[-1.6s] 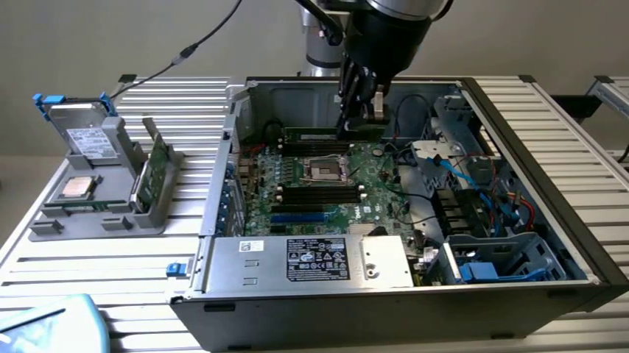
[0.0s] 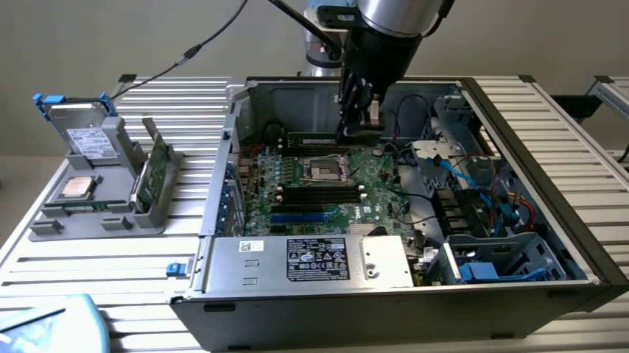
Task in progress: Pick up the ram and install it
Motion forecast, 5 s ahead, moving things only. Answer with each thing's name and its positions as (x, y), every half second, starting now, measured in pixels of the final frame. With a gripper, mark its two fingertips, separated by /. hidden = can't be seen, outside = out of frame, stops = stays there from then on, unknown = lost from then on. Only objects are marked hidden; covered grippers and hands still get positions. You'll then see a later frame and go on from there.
green RAM stick: (333, 139) (332, 140) (332, 140) (332, 140) (332, 141) (331, 144) (330, 147) (330, 150) (329, 153) (328, 156) (327, 160)
gripper: (342, 139)/(343, 141) (342, 139)/(342, 141) (342, 139)/(342, 141) (342, 139)/(342, 141) (341, 140)/(342, 142) (340, 141)/(340, 143) (339, 145)/(339, 146) (338, 149)/(339, 150) (336, 151)/(336, 153) (334, 155)/(335, 157) (334, 159)/(334, 161)

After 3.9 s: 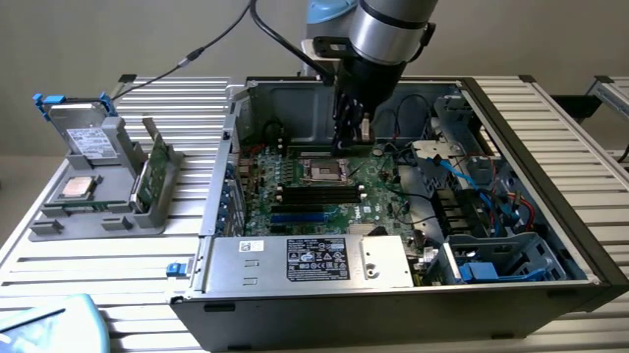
green RAM stick: (329, 152) (328, 156) (327, 159) (326, 163) (326, 167) (325, 170) (324, 174) (323, 177) (321, 182) stops
gripper: (337, 151)/(337, 152) (334, 154)/(335, 156) (334, 158)/(335, 160) (334, 162)/(334, 164) (334, 166)/(334, 168) (333, 169)/(334, 171) (333, 173)/(334, 174) (332, 176)/(333, 178) (330, 179)/(330, 181) (329, 182)/(329, 184) (329, 184)/(329, 186)

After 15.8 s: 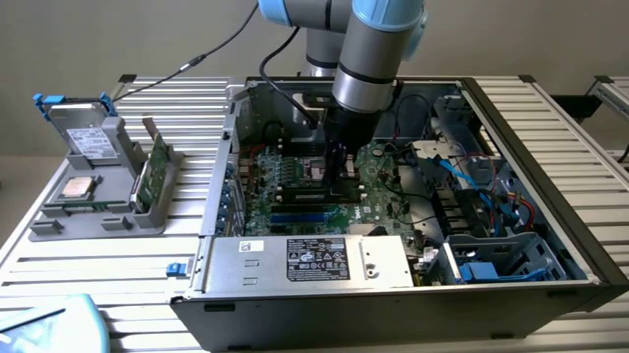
gripper: (327, 185)/(330, 197) (326, 180)/(329, 194) (323, 176)/(326, 190) (323, 175)/(327, 189) (321, 174)/(324, 188) (319, 174)/(323, 188) (320, 176)/(322, 186) stops

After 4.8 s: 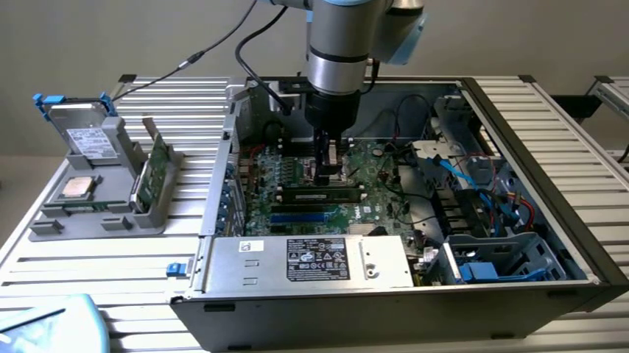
gripper: (321, 181)/(321, 181) (323, 181)/(323, 181) (335, 182)/(335, 182) (340, 183)/(340, 183) (340, 184)/(340, 185) (339, 186)/(339, 186) (339, 187)/(339, 188) (339, 187)/(339, 187) (337, 184)/(337, 184) (329, 184)/(329, 184) (322, 184)/(322, 184)

